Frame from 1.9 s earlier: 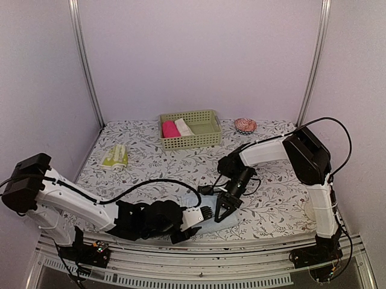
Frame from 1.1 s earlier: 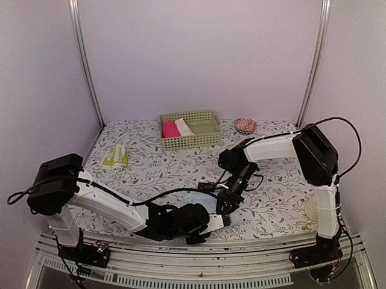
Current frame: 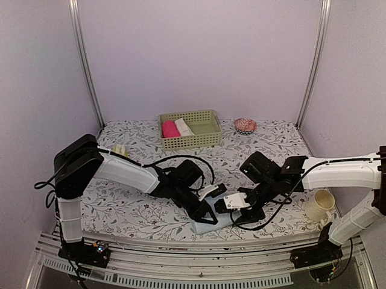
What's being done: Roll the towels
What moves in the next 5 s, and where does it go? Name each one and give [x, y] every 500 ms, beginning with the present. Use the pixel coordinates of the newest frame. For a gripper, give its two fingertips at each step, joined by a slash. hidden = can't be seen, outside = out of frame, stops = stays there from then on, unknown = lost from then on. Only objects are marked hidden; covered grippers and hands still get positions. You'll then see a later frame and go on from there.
light blue towel: [213, 214] [213, 213] [209, 219] [210, 213] [210, 211] [211, 209] [213, 208] [215, 207] [216, 206] [209, 207] [205, 213]
robot's left gripper: [214, 221]/[215, 222] [211, 218]/[213, 219] [186, 203]/[190, 209] [180, 219]/[184, 229] [200, 214]/[204, 228] [206, 215]/[207, 223] [211, 210]/[212, 215] [212, 205]/[214, 208] [211, 204]/[213, 206] [194, 202]/[201, 209] [184, 208]/[192, 220]
robot's right gripper: [233, 226]/[229, 212] [222, 224]/[219, 216] [217, 226]/[216, 222] [214, 217]/[214, 216] [214, 216]/[214, 216] [215, 215]/[215, 214] [240, 176]/[240, 171] [247, 202]/[246, 189] [228, 208]/[226, 193] [219, 205]/[218, 199] [214, 214]/[213, 209]

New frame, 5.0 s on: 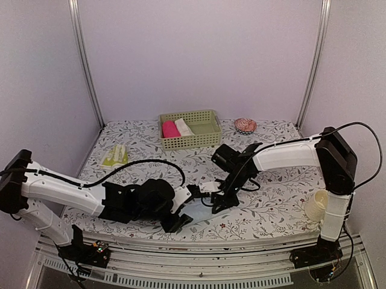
light blue towel: [205, 213] [205, 215] [206, 216] [206, 215] [206, 214] hidden [202, 193] [216, 159] [217, 124] [205, 110] [198, 117]
robot's left gripper: [183, 207]/[192, 220] [187, 210]/[194, 225] [199, 212]/[202, 229] [201, 211]/[201, 226] [205, 209]/[204, 221] [203, 205]/[204, 210] [202, 185]/[203, 190] [211, 158]/[214, 163] [212, 123]/[216, 125] [200, 111]/[204, 110] [199, 117]/[202, 115]
robot's right gripper: [214, 214]/[213, 210] [215, 219]/[213, 216] [215, 218]/[215, 216] [216, 218]/[216, 218] [216, 217]/[216, 218] [229, 190]/[228, 190] [253, 177]/[252, 176] [262, 184]/[262, 181] stops

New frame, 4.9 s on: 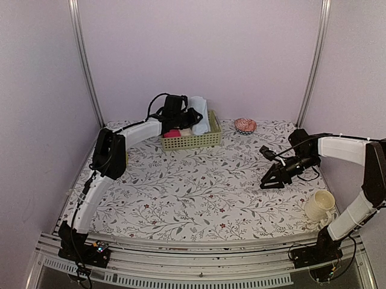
light blue towel: [200, 116] [194, 120] [188, 123] [185, 125] [186, 125] [189, 126] stops
green plastic basket: [190, 130] [187, 130] [184, 131] stops
pink rolled towel: [170, 129] [167, 129] [164, 129] stops
white rolled towel: [183, 128] hidden hidden hidden hidden hidden [174, 128] stops
robot's left gripper: [198, 119]/[201, 117] [198, 123]/[201, 121] [187, 130]/[190, 128] [181, 131]/[184, 129] [181, 133]/[188, 128] [182, 132]/[190, 126] [178, 126]/[187, 119] [164, 120]/[175, 115] [120, 126]/[142, 126] [103, 153]/[116, 150] [112, 161]/[117, 160]
robot's right gripper: [261, 186]/[262, 182] [261, 187]/[262, 182] [261, 187]/[262, 182] [261, 187]/[262, 182] [261, 187]/[262, 182] [261, 187]/[262, 182] [261, 187]/[262, 182] [262, 184]/[263, 179] [273, 142]/[285, 130] [270, 156]/[278, 149] [269, 159]/[276, 152]

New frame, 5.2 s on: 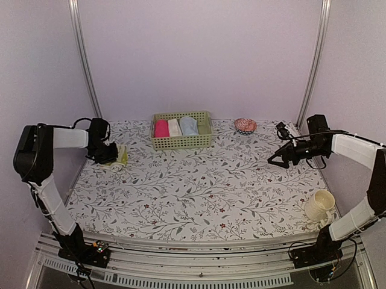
green crocodile print towel: [115, 158] [153, 137] [185, 189] [184, 189] [183, 189] [182, 189] [182, 189] [181, 189] [181, 188] [193, 171] [235, 162]
robot's left gripper: [113, 160]/[116, 159] [151, 122]/[151, 122] [163, 185]/[170, 185] [149, 187]/[156, 186] [148, 186]/[155, 186] [148, 187]/[155, 187] [149, 188]/[156, 188] [149, 188]/[156, 187] [149, 189]/[156, 189] [147, 183]/[156, 183] [159, 174]/[167, 175]
robot's right gripper: [268, 161]/[275, 154] [268, 162]/[274, 155] [254, 172]/[256, 162] [212, 190]/[212, 181] [197, 202]/[196, 192] [198, 207]/[196, 197] [194, 201]/[193, 196] [195, 202]/[195, 196] [194, 200]/[193, 197] [200, 142]/[200, 141] [245, 131]/[245, 130]

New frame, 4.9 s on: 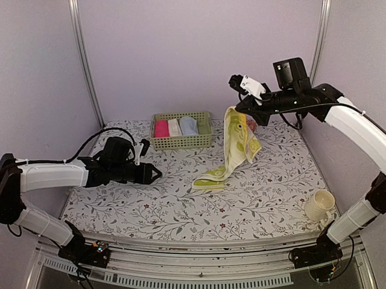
green crocodile print towel: [234, 149] [237, 169] [239, 170] [240, 171] [240, 171] [239, 171] [239, 171] [243, 165] [243, 172] [242, 187] [240, 203]
robot's left gripper: [153, 174]/[161, 175] [196, 166]/[203, 170] [234, 169]/[241, 176] [220, 171]/[228, 178] [225, 166]/[232, 170] [225, 171]/[232, 175] [231, 168]/[235, 170] [231, 171]/[231, 171] [213, 80]/[213, 80] [222, 136]/[223, 136] [212, 160]/[218, 166]
robot's right gripper: [237, 109]/[237, 108] [270, 158]/[270, 157] [269, 151]/[270, 150] [269, 152]/[269, 151] [269, 152]/[269, 151] [269, 152]/[269, 152] [269, 152]/[269, 152] [269, 152]/[269, 152] [282, 83]/[282, 83] [280, 134]/[280, 133] [265, 162]/[266, 162]

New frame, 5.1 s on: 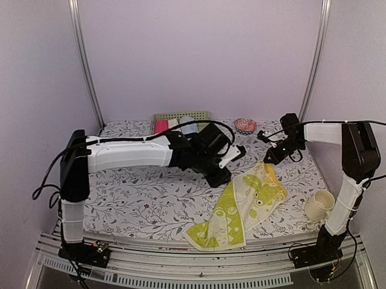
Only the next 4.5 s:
green crocodile print towel: [240, 207] [237, 200] [233, 194] [231, 190] [231, 190] [231, 190] [231, 190] [230, 187] [221, 162] [212, 138]
robot's left gripper: [222, 172]/[228, 181] [226, 224]/[229, 235] [207, 194]/[213, 202] [224, 203]/[228, 214] [221, 213]/[225, 222] [219, 212]/[222, 222] [220, 216]/[222, 224] [224, 216]/[224, 216] [194, 169]/[194, 169] [152, 119]/[152, 119]
robot's right gripper: [265, 161]/[266, 160] [268, 160]/[268, 160] [270, 159]/[270, 159] [269, 160]/[269, 160] [269, 160]/[269, 160] [269, 160]/[269, 160] [268, 160]/[268, 160] [268, 162]/[268, 161] [266, 153]/[266, 153] [272, 102]/[272, 102]

